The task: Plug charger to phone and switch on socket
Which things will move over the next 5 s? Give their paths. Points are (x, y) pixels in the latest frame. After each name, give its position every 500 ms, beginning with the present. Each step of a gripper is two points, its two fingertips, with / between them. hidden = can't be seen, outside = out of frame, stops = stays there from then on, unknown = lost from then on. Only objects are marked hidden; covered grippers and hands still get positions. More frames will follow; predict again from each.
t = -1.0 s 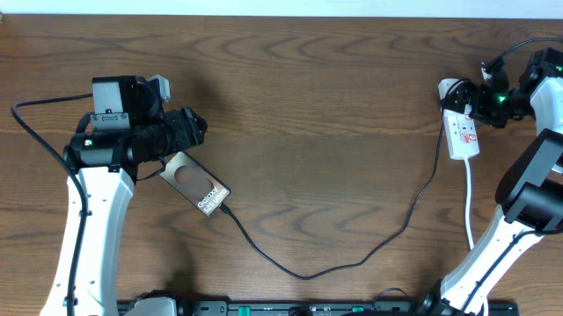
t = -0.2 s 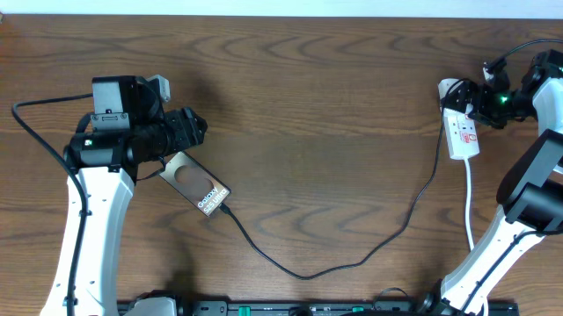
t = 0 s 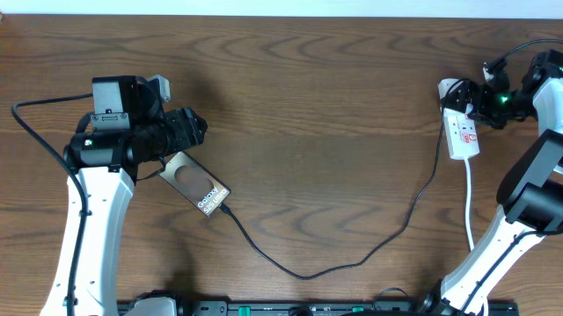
robot's left gripper: (180, 132)/(205, 124) (180, 132)/(205, 124) (180, 133)/(205, 125) (180, 133)/(206, 125) (180, 133)/(206, 125) (180, 133)/(205, 125) (180, 133)/(205, 125) (174, 135)/(200, 127) (163, 135)/(194, 135) (166, 166)/(197, 171) (167, 178)/(197, 180)
robot's right gripper: (442, 103)/(467, 116) (442, 102)/(466, 116) (452, 112)/(482, 132) (483, 89)/(520, 113) (518, 59)/outside (527, 56)/outside stops

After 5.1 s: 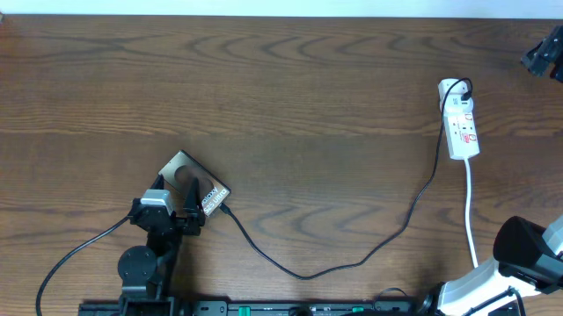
robot's right gripper: (528, 56)/outside (528, 56)/outside (528, 56)/outside (528, 55)/outside (467, 53)/(517, 65) (416, 120)/(465, 117) (403, 170)/(448, 169) (407, 179)/(453, 179) stops

